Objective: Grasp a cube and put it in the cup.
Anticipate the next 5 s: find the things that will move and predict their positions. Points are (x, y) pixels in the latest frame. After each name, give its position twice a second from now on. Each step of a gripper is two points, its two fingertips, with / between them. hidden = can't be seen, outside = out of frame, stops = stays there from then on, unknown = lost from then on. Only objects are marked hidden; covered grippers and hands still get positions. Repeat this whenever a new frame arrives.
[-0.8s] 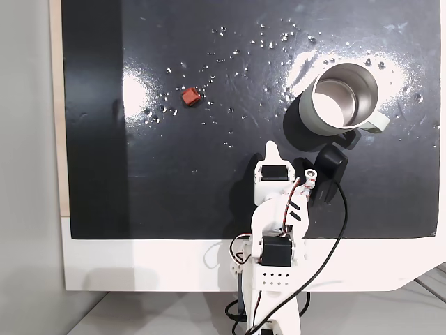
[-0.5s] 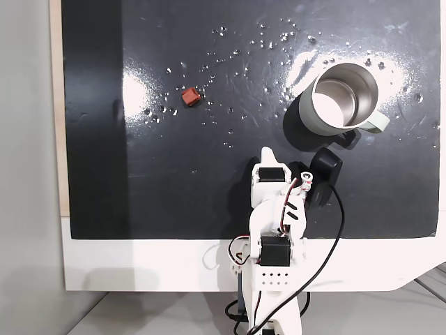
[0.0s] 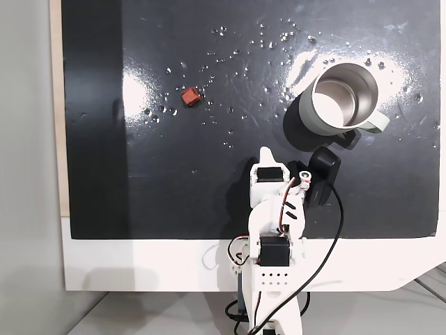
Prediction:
gripper: (268, 151)/(268, 151) (259, 145)/(259, 145) (242, 109)/(242, 109) (217, 85)/(217, 85) (192, 86)/(192, 86) (185, 95)/(185, 95) (189, 98)/(178, 72) (197, 101)/(188, 75) (200, 100)/(192, 76) (193, 107)/(184, 88) (194, 108)/(190, 101)

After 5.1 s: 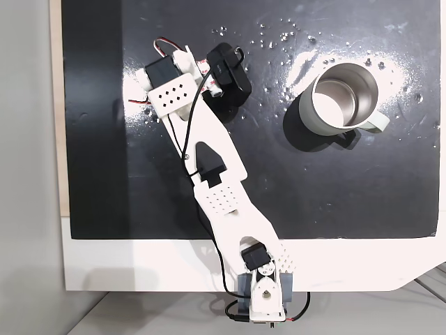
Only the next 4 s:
gripper: (194, 109)/(190, 101) (187, 99)/(183, 91) (195, 80)/(192, 69) (244, 63)/(245, 52) (356, 77)/(362, 67) (369, 106)/(374, 97) (353, 105)/(356, 96) (347, 103)/(357, 68) (337, 99)/(345, 63)

